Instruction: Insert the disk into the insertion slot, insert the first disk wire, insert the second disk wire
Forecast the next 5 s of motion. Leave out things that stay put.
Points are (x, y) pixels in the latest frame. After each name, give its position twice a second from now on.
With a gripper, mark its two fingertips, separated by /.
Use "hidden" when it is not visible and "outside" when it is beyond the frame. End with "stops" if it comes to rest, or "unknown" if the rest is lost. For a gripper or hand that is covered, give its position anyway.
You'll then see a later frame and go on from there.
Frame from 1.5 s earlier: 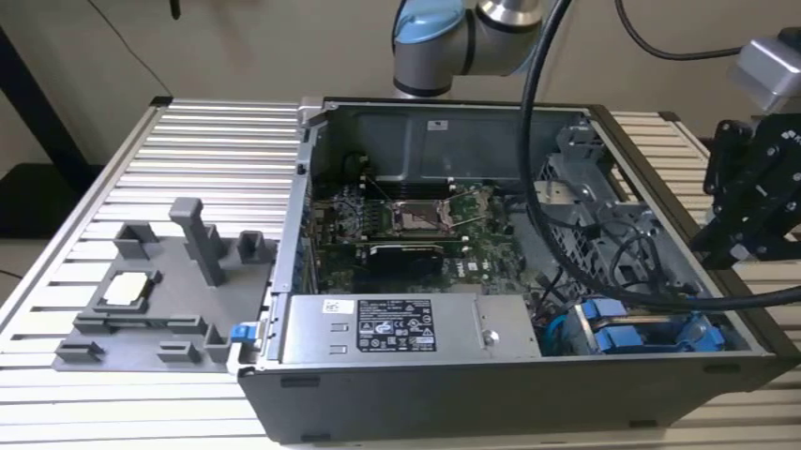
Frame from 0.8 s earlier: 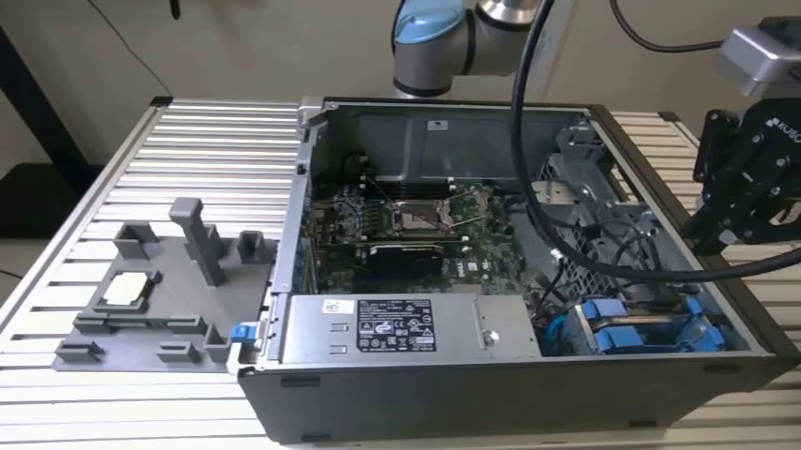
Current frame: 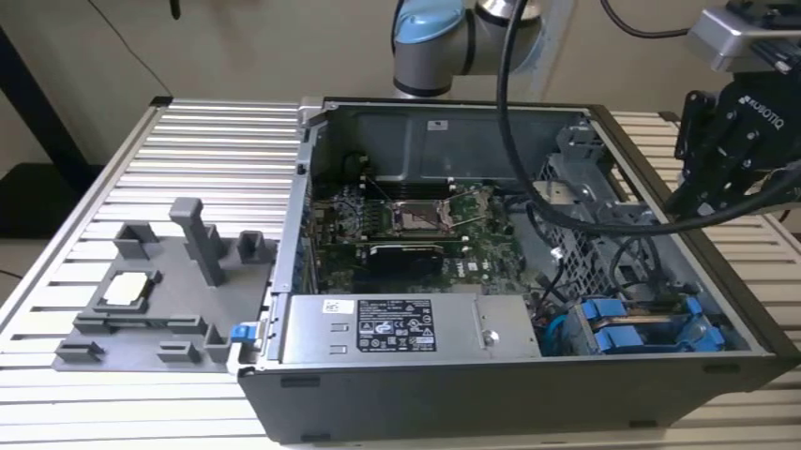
gripper: (675, 211)/(684, 224) (667, 204)/(676, 217) (647, 204)/(656, 217) (627, 204)/(635, 217) (608, 204)/(616, 217) (594, 205)/(601, 218) (587, 205)/(595, 218) (592, 212)/(600, 225) (594, 211)/(602, 224) (591, 213)/(598, 225) (585, 213)/(593, 225)

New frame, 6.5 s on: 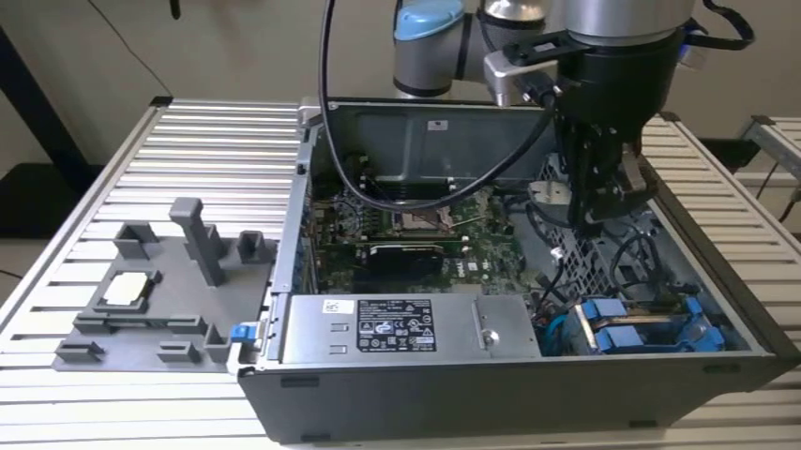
black disk cable with white tag: (556, 247) (556, 247) (556, 247) (557, 247) (557, 246) (558, 246) (558, 246) (561, 247) (566, 250) (572, 252) (578, 256)
gripper: (581, 221)/(588, 233) (581, 223)/(588, 234) (581, 223)/(588, 234) (582, 224)/(587, 232) (583, 226)/(586, 230) (583, 226)/(586, 230) (583, 226)/(587, 231) (590, 235)/(593, 240) (598, 246)/(601, 251) (609, 255)/(613, 260) (621, 263)/(625, 269)

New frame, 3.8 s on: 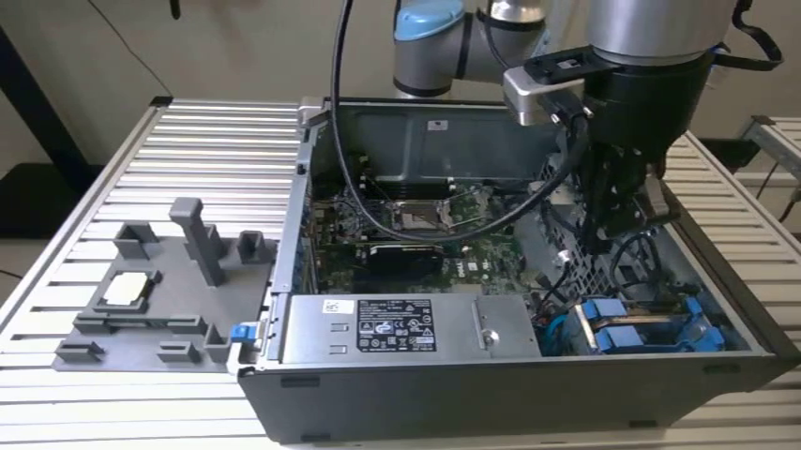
black disk cable with white tag: (563, 249) (569, 251) (576, 254) (582, 257) (588, 261) stops
gripper: (594, 242)/(598, 247) (604, 252)/(607, 257) (617, 260)/(621, 265) (627, 269)/(631, 274) (636, 279)/(641, 284) (646, 289)/(650, 295) (647, 289)/(651, 295) (639, 275)/(643, 281) (637, 272)/(641, 278) (640, 277)/(644, 283) (647, 282)/(651, 289)

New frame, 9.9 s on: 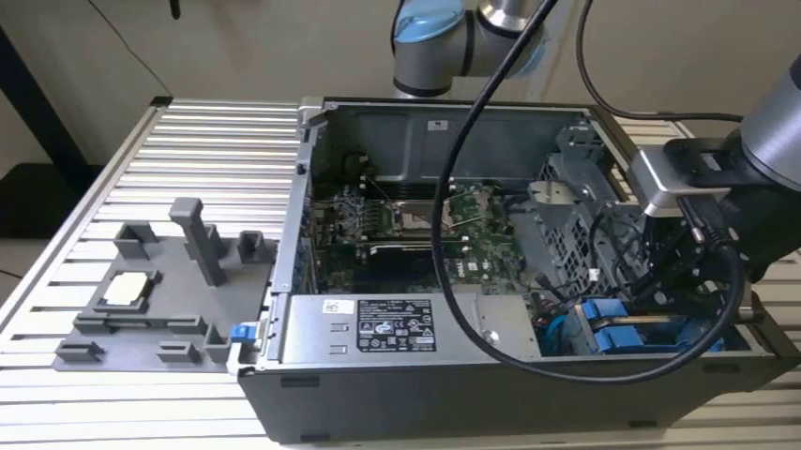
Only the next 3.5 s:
gripper: (644, 293)/(647, 299) (644, 293)/(646, 299) (643, 293)/(647, 300) (644, 287)/(650, 301) (651, 279)/(657, 293) (660, 268)/(666, 283) stops

